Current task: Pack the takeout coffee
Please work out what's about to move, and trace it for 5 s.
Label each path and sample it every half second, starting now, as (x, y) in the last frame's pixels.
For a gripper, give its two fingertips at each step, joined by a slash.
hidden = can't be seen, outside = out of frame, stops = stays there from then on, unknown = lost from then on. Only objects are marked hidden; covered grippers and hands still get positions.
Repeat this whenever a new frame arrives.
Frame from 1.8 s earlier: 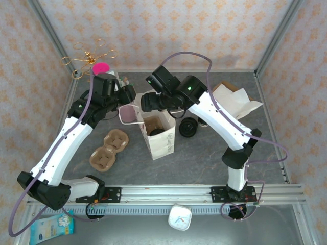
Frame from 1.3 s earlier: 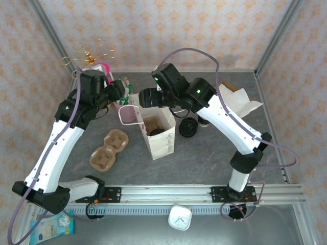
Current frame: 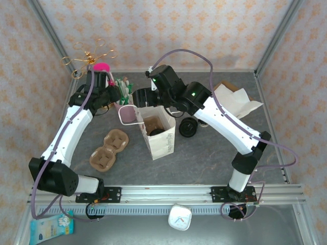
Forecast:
white wrapped straw: (123, 92) (123, 92) (123, 92) (123, 92) (122, 90) (119, 87) (118, 80) (119, 74) hidden hidden hidden
robot's left gripper: (111, 94)/(117, 92) (114, 94)/(120, 92) (115, 96)/(120, 95) (117, 95)/(118, 95) (116, 90)/(116, 90) (112, 77)/(113, 77) (104, 67)/(104, 67) (113, 70)/(113, 70) (136, 88)/(143, 86) (140, 76)/(149, 76) (155, 77)/(164, 78)
robot's right gripper: (136, 98)/(152, 95) (136, 98)/(152, 95) (136, 98)/(152, 95) (136, 99)/(152, 95) (136, 98)/(152, 95) (136, 95)/(153, 92) (141, 90)/(158, 88) (171, 77)/(188, 80) (184, 80)/(201, 86) (231, 78)/(245, 91) (242, 106)/(253, 120)

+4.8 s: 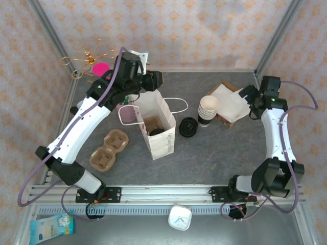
white paper napkin: (240, 104) (236, 104) (235, 103) (234, 102) (241, 97) (233, 110) (232, 110) (232, 110) (240, 106) (231, 72) (207, 64)
robot's left gripper: (151, 76)/(160, 76) (156, 76)/(165, 77) (156, 76)/(165, 77) (155, 76)/(164, 77) (155, 75)/(164, 76) (155, 75)/(164, 76) (155, 75)/(164, 76) (155, 75)/(164, 76) (155, 72)/(165, 75) (167, 70)/(179, 80) (171, 68)/(182, 82)
robot's right gripper: (245, 94)/(257, 109) (237, 113)/(246, 124) (240, 112)/(244, 116) (243, 107)/(243, 107) (247, 94)/(247, 94) (242, 117)/(242, 117) (240, 116)/(244, 122) (241, 118)/(242, 118) (248, 100)/(248, 100) (247, 64)/(247, 64) (219, 51)/(219, 51)

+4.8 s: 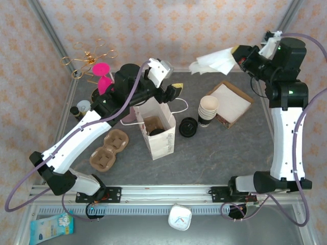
white paper napkin: (215, 62) (196, 65) (195, 64) (194, 64) (192, 65) (186, 65) (178, 66) (174, 72) (169, 81) (165, 85) (165, 86)
robot's left gripper: (169, 71)/(181, 83) (176, 67)/(186, 82) (169, 68)/(180, 82) (164, 60)/(179, 76) (171, 59)/(176, 65) (173, 57)/(173, 58) (161, 38)/(161, 39) (162, 51)/(162, 51) (165, 58)/(165, 59) (166, 61)/(166, 61) (165, 61)/(165, 62)
robot's right gripper: (233, 51)/(233, 51) (211, 54)/(211, 54) (211, 52)/(211, 52) (209, 51)/(209, 51) (206, 53)/(206, 53) (201, 59)/(202, 60) (193, 83)/(196, 87) (200, 77)/(213, 67) (181, 84)/(191, 67) (169, 94)/(172, 77) (168, 84)/(168, 83)

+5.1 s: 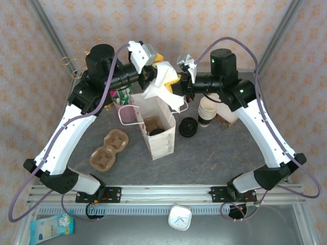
white paper napkin: (165, 86) (164, 80) (156, 91) (151, 102) (151, 103) (152, 105) (152, 110) (152, 113) (152, 113) (153, 114) (154, 115)
robot's left gripper: (162, 57)/(166, 64) (121, 62)/(139, 69) (112, 78)/(128, 78) (113, 82)/(130, 81) (113, 84)/(129, 82) (113, 83)/(129, 82) (113, 83)/(130, 82) (113, 83)/(130, 81) (106, 88)/(123, 85) (106, 95)/(122, 91) (102, 103)/(119, 97)
robot's right gripper: (166, 85)/(166, 85) (174, 80)/(174, 80) (151, 97)/(151, 97) (149, 106)/(150, 106) (150, 109)/(150, 109) (151, 106)/(151, 106) (145, 112)/(153, 105) (144, 96)/(150, 93) (143, 105)/(149, 103) (152, 95)/(156, 94) (146, 103)/(152, 101)

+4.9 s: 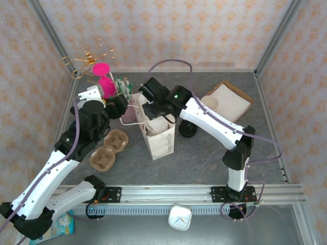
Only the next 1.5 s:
robot's left gripper: (104, 100)/(121, 95) (78, 122)/(96, 109) (84, 124)/(102, 117) (91, 118)/(109, 114)
robot's right gripper: (150, 111)/(153, 109) (216, 75)/(236, 82) (239, 119)/(255, 129) (225, 113)/(241, 119)

